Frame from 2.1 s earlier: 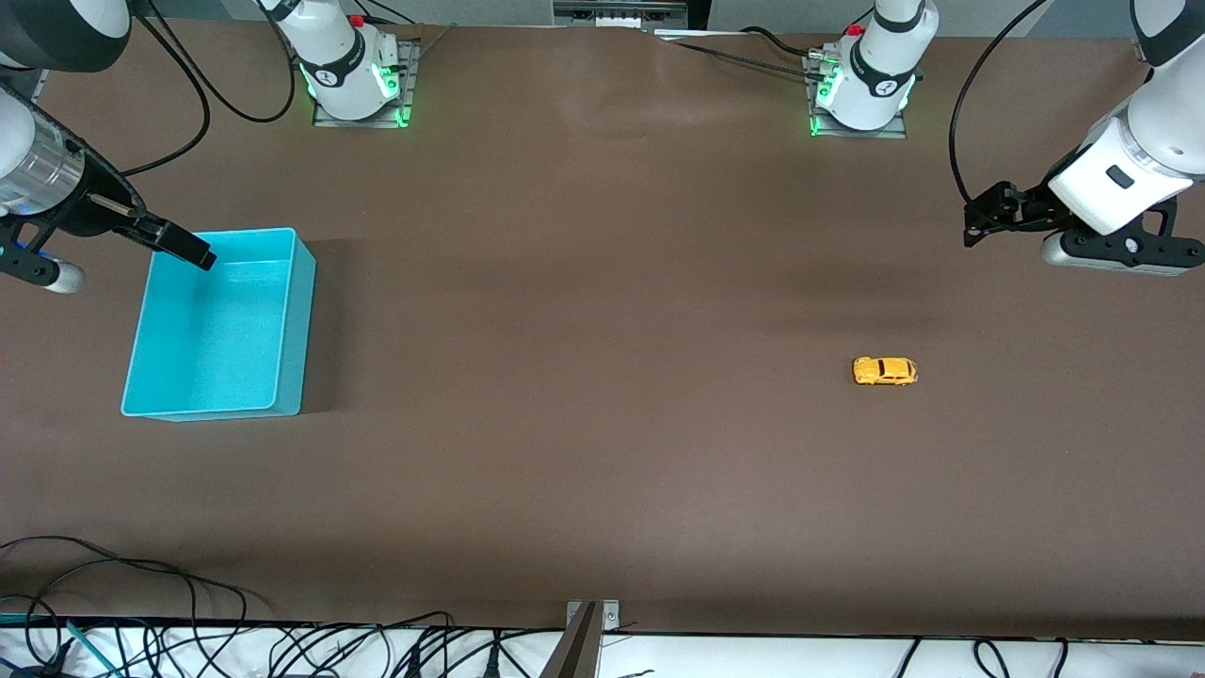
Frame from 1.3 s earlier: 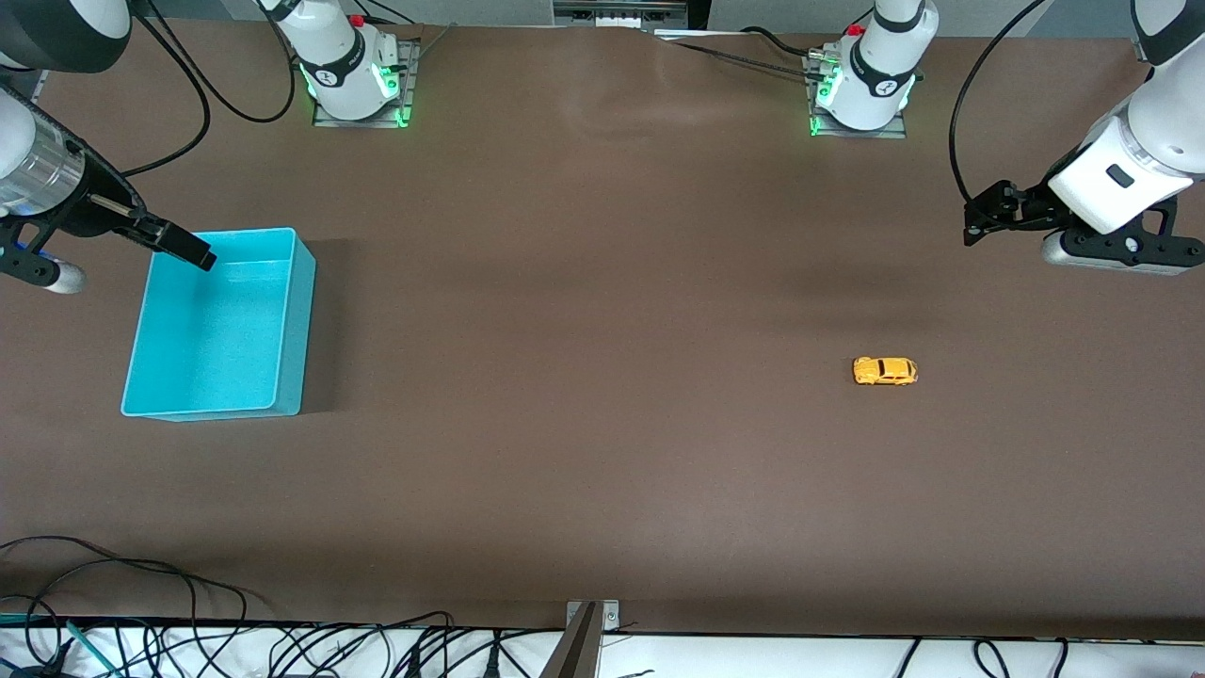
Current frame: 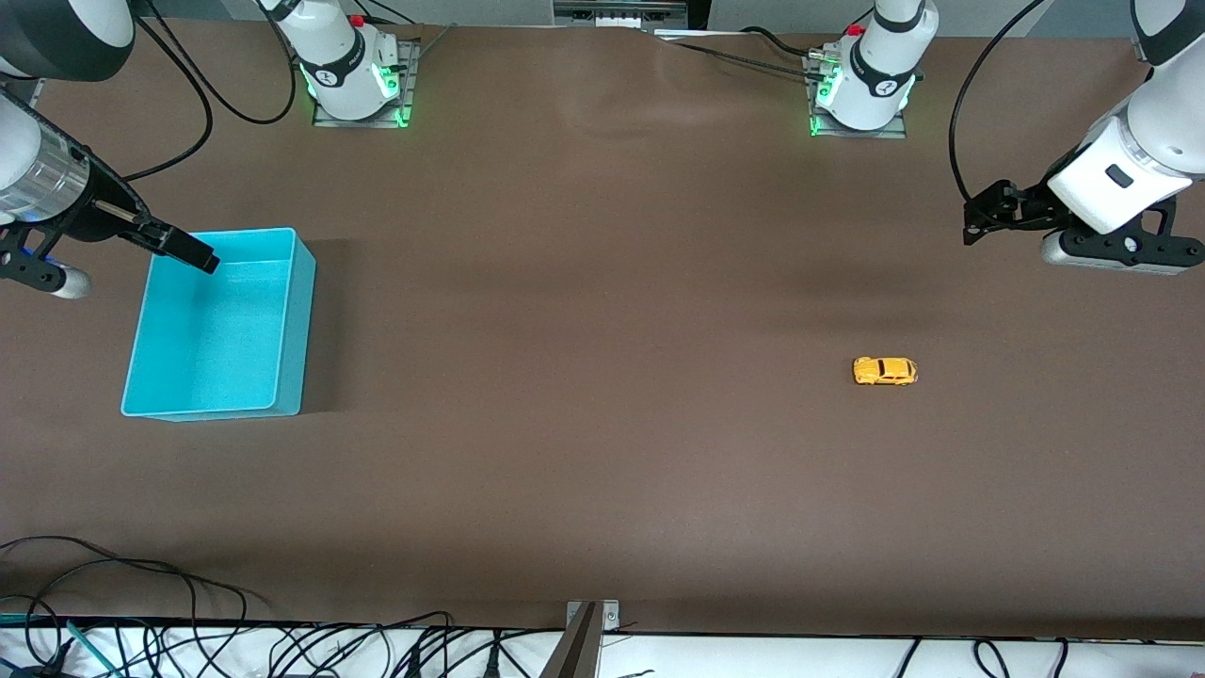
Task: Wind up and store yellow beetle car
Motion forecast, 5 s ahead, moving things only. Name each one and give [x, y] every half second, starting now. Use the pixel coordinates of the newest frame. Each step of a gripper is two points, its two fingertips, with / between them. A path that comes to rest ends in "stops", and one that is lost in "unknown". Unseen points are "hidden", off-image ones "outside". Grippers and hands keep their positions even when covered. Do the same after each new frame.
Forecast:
robot's left gripper: [969, 237]/[1042, 244] [969, 235]/[1042, 243] [969, 235]/[1042, 243] [969, 235]/[1041, 242] [968, 232]/[1040, 241] [972, 233]/[1039, 264] [951, 265]/[1004, 306] [926, 305]/[962, 354] [916, 328]/[934, 379] [899, 339]/[909, 387] [890, 344]/[899, 391]

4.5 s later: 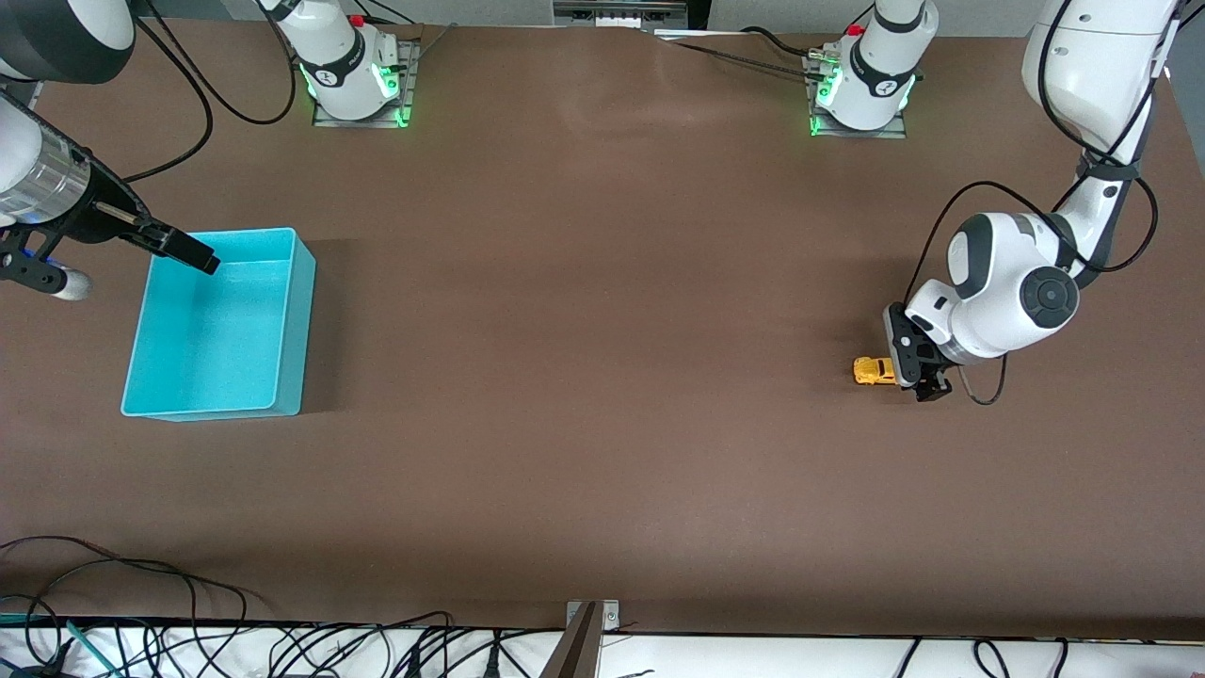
yellow beetle toy car: [885, 371] [885, 371] [885, 371] [885, 370] [885, 369] [919, 370] [969, 373] [995, 373] [1011, 373] [991, 373] [887, 375]
robot's left gripper: [899, 339]/[909, 387] [890, 344]/[899, 391] [886, 353]/[891, 385] [886, 358]/[889, 381] [887, 358]/[890, 381] [925, 360]/[927, 383] [973, 363]/[975, 386] [1002, 363]/[1005, 386] [1015, 363]/[1018, 385] [1016, 354]/[1020, 386] [1024, 343]/[1024, 393]

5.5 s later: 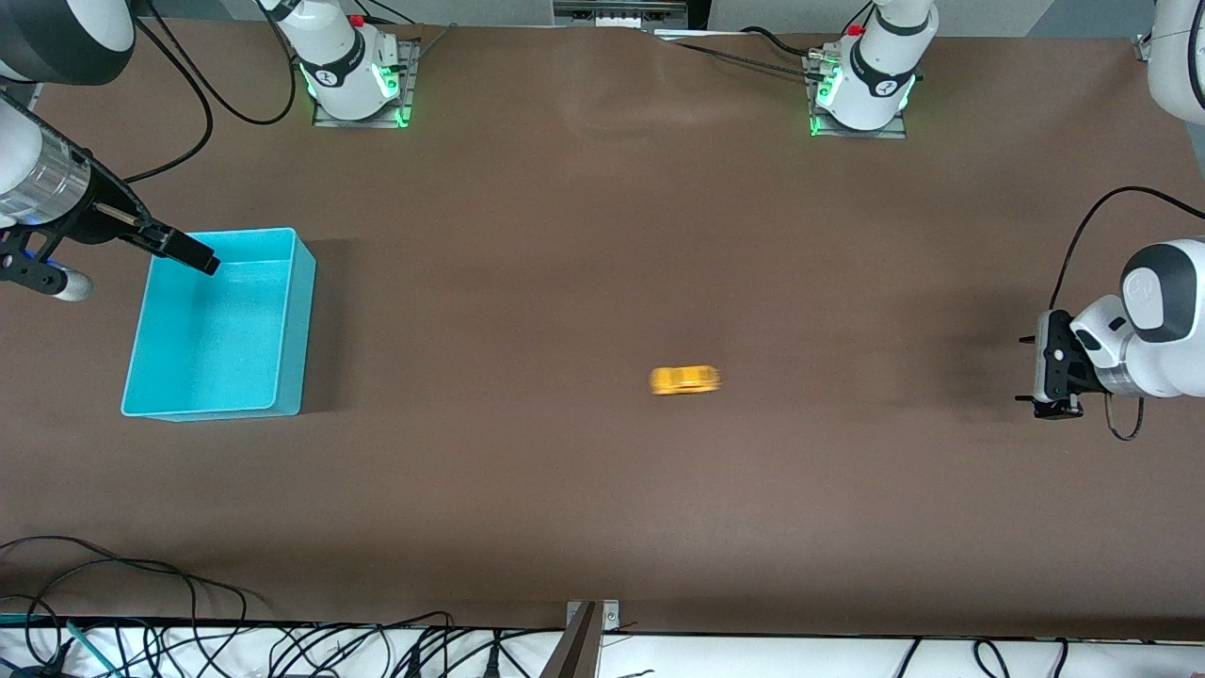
yellow beetle toy car: [685, 380] [343, 405] [341, 408] [339, 412] [339, 412] [339, 412] [339, 412] [339, 412] [338, 418] [333, 427] [294, 395]
robot's left gripper: [1026, 344]/[1023, 397] [1019, 343]/[1015, 396] [1018, 338]/[1016, 393] [1025, 310]/[1042, 368] [1003, 281]/[1041, 336] [992, 255]/[1061, 291] [990, 260]/[1063, 276] [984, 249]/[1058, 261] [979, 240]/[1054, 250] stops
robot's right gripper: [152, 242]/[211, 266] [154, 244]/[213, 267] [154, 245]/[213, 269] [181, 309]/[245, 307] [224, 388]/[274, 347] [278, 423]/[305, 374] [311, 436]/[327, 387] [321, 443]/[337, 395] [331, 433]/[340, 405] [325, 434]/[333, 412] [278, 390]/[289, 368]

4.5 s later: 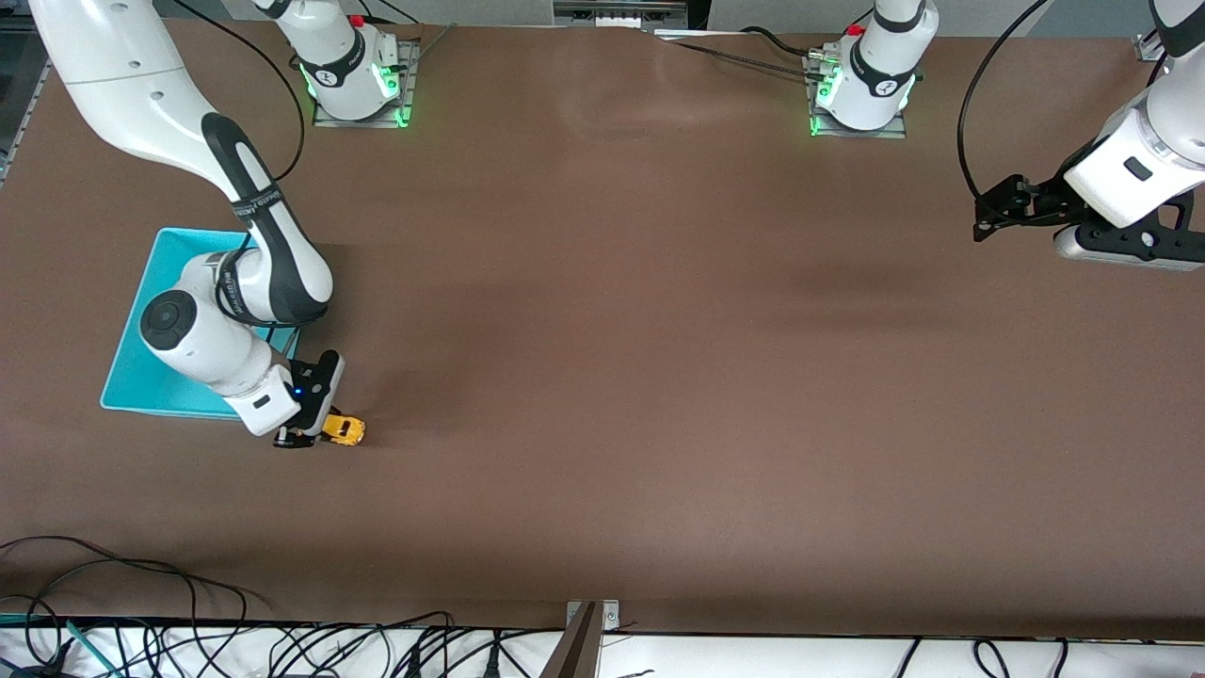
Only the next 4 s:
yellow beetle toy car: [333, 428] [295, 395] [256, 363] [221, 333] [224, 331] stops
robot's right gripper: [325, 434]/[333, 412] [279, 391]/[290, 369] [191, 349]/[205, 328] [210, 336]/[224, 318] [217, 329]/[231, 312] [205, 338]/[233, 307] [168, 329]/[214, 294] [98, 312]/[161, 289] [91, 293]/[161, 291]

